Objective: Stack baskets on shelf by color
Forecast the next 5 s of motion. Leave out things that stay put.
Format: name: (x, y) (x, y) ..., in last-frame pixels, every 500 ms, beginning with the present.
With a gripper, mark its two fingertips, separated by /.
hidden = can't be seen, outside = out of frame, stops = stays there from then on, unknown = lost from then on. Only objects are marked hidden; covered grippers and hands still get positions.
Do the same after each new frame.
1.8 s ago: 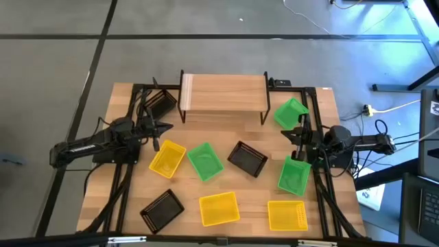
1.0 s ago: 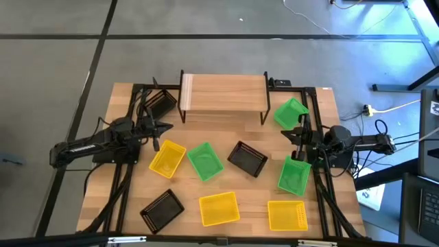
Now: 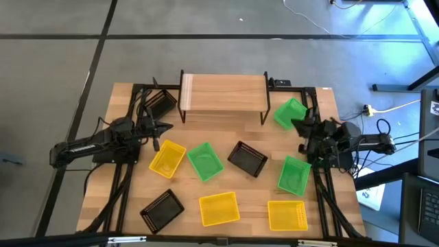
green plastic basket: (291, 114) (291, 114) (291, 114) (291, 114) (291, 114) (291, 114) (290, 113) (293, 113) (300, 112) (307, 111) (292, 101)
robot's left gripper: (173, 126)/(173, 126) (173, 126)/(173, 126) (173, 126)/(173, 126) (173, 126)/(173, 126) (173, 126)/(173, 126) (173, 126)/(173, 126) (173, 126)/(173, 126) (173, 126)/(173, 126) (169, 118)/(169, 118) (170, 118)/(170, 118) (172, 112)/(172, 112)
robot's right gripper: (291, 119)/(291, 119) (280, 106)/(280, 106) (297, 118)/(297, 118) (294, 125)/(297, 125) (290, 118)/(295, 117) (281, 126)/(284, 124) (284, 127)/(288, 125) (284, 126)/(288, 124) (284, 125)/(284, 125) (296, 123)/(296, 123) (294, 108)/(294, 108)

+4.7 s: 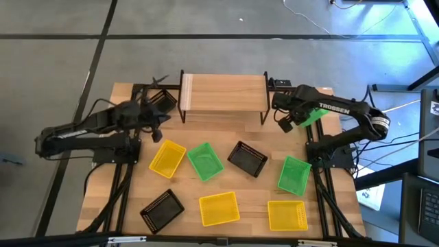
green plastic basket: (310, 111) (281, 94) (256, 81) (252, 88) stops
robot's left gripper: (172, 117)/(172, 117) (172, 109)/(172, 109) (172, 109)/(172, 109) (172, 110)/(172, 110) (172, 110)/(172, 110) (172, 110)/(172, 110) (169, 125)/(169, 126) (167, 134)/(168, 137) (176, 138)/(176, 141) (179, 150)/(180, 152) (178, 160)/(180, 161)
robot's right gripper: (300, 121)/(300, 121) (287, 101)/(287, 101) (256, 99)/(256, 99) (255, 106)/(255, 105) (254, 105)/(254, 101) (246, 96)/(246, 92) (245, 92)/(246, 87) (245, 103)/(245, 98) (246, 112)/(245, 107) stops

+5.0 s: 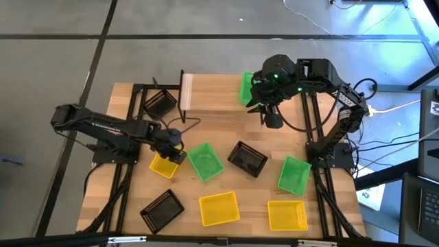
yellow plastic basket: (167, 158) (167, 158) (167, 158) (168, 158) (169, 158) (168, 157) (165, 148) (176, 115) (200, 93) (206, 93) (208, 92)
robot's left gripper: (178, 160)/(180, 161) (181, 163)/(183, 165) (178, 163)/(180, 164) (179, 163)/(181, 164) (180, 163)/(182, 164) (180, 165)/(180, 166) (172, 153)/(172, 153) (174, 126)/(174, 126) (191, 103)/(191, 103) (198, 100)/(198, 100) (201, 99)/(201, 100)

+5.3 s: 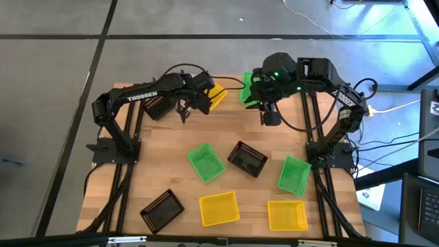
robot's left gripper: (202, 99)/(201, 101) (201, 91)/(200, 93) (194, 84)/(194, 86) (178, 75)/(179, 77) stops
robot's right gripper: (246, 109)/(245, 104) (246, 109)/(245, 104) (226, 101)/(225, 96) (201, 80)/(202, 77) (201, 81)/(203, 78) (206, 78)/(208, 75) (211, 78)/(213, 75) (211, 86)/(213, 83) (212, 96)/(214, 93) (208, 88)/(210, 85) (188, 105)/(189, 101)

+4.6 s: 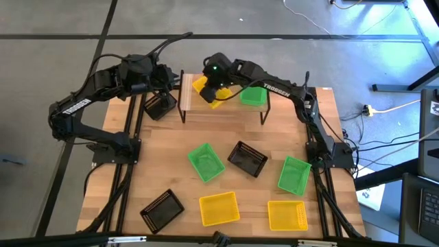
yellow plastic basket: (212, 91) (213, 91) (216, 89) (219, 88) (219, 86) (219, 86) (220, 86) (222, 86) (223, 86) stops
robot's left gripper: (179, 76)/(180, 78) (179, 76)/(180, 78) (179, 76)/(180, 78) (179, 76)/(180, 78) (179, 76)/(180, 78) (179, 76)/(180, 78) (179, 76)/(180, 79) (179, 77)/(180, 79) (179, 77)/(180, 79) (178, 78)/(179, 80) (165, 92)/(167, 94)
robot's right gripper: (204, 86)/(206, 83) (188, 104)/(189, 100) (196, 95)/(198, 92) (200, 88)/(202, 85) (206, 80)/(208, 77) (201, 76)/(204, 73) (197, 88)/(199, 85) (203, 82)/(206, 79) (210, 78)/(213, 75) (207, 73)/(209, 69) (214, 91)/(214, 87)

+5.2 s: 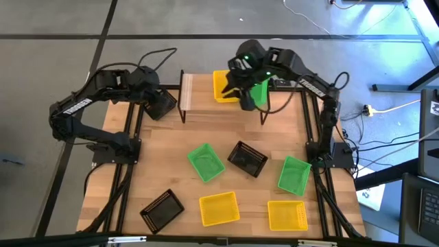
black plastic basket: (160, 105) (160, 105) (160, 105) (160, 105) (160, 105) (160, 105) (160, 105) (159, 103) (153, 87) (153, 66) (179, 66)
robot's left gripper: (158, 96)/(160, 97) (156, 104)/(158, 104) (151, 96)/(152, 96) (156, 102)/(159, 102) (159, 112)/(161, 113) (159, 113)/(161, 115) (159, 117)/(160, 118) (159, 118)/(159, 118) (151, 104)/(151, 104) (163, 82)/(163, 82) (191, 93)/(191, 93)
robot's right gripper: (224, 98)/(222, 93) (236, 97)/(234, 92) (236, 97)/(234, 92) (236, 96)/(234, 91) (236, 96)/(234, 91) (236, 96)/(234, 91) (235, 95)/(233, 90) stops

